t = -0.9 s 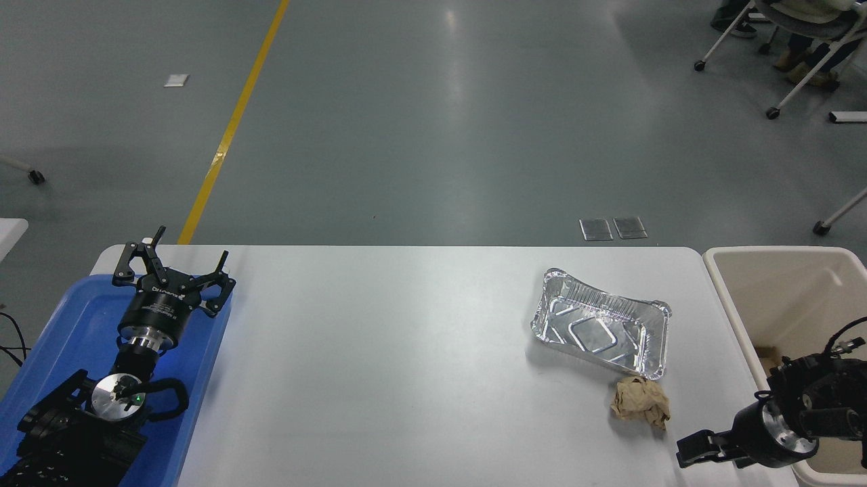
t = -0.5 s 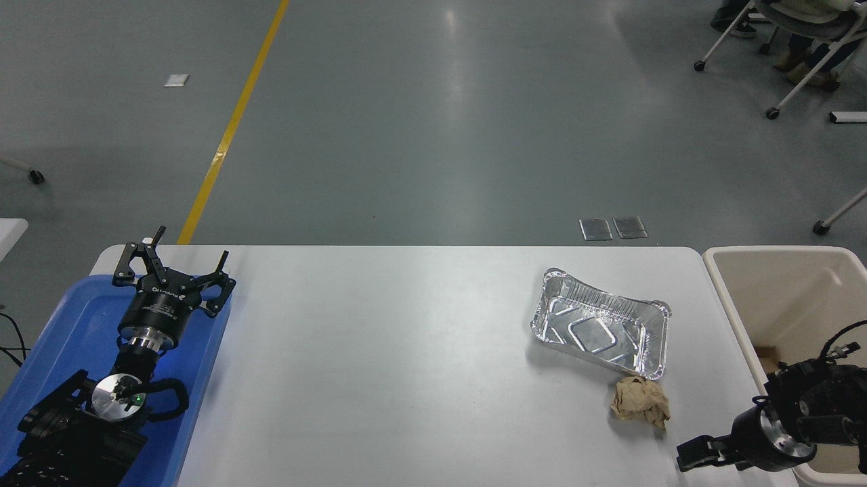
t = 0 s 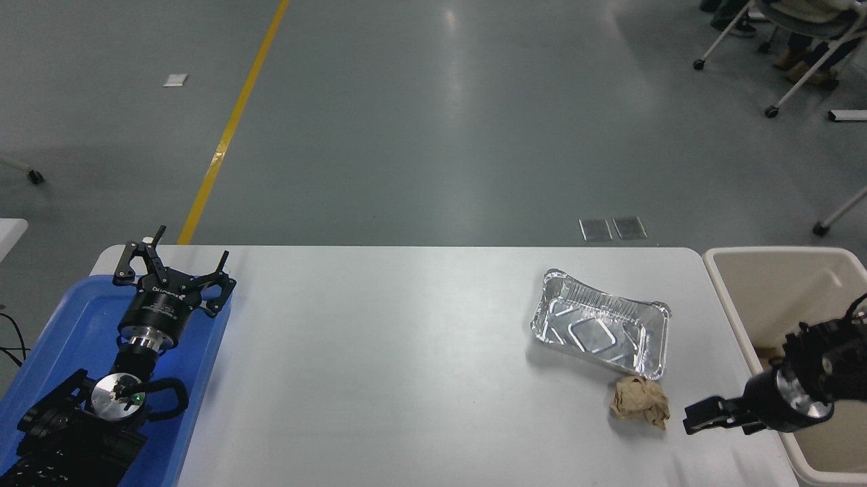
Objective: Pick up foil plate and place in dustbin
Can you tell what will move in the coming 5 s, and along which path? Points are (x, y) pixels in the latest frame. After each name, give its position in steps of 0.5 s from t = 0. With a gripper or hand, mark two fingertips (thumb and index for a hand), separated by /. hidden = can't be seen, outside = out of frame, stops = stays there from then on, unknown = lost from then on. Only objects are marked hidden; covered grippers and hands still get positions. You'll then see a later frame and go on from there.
aluminium foil tray: (600, 325) (600, 325) (600, 325) (600, 325) (600, 325) (600, 325) (600, 325) (600, 324) (604, 271) (633, 189) (746, 162)
human hand on the left: outside outside outside outside (818, 74)/(813, 81) (789, 83)/(784, 88) (695, 57)/(689, 63) stops
human hand on the right: outside outside outside outside (822, 168)/(829, 177) outside (795, 130)/(793, 141) outside outside outside outside
robot's right gripper: (694, 434)/(749, 434) (699, 307)/(762, 310) (685, 241)/(755, 244) (668, 234)/(731, 238) (628, 288)/(680, 288) (630, 326)/(681, 328) (649, 346)/(662, 347) (658, 342)/(658, 342) (670, 281)/(670, 281) (713, 172)/(713, 172) outside

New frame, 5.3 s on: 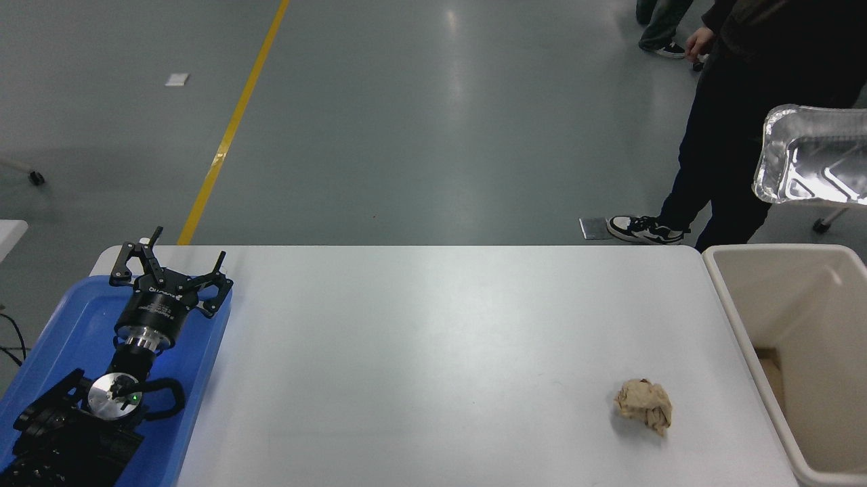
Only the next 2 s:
aluminium foil tray: (833, 157) (859, 239) (807, 325) (772, 368) hidden
robot's right gripper: outside outside outside (843, 333)/outside (745, 214)/(800, 240)

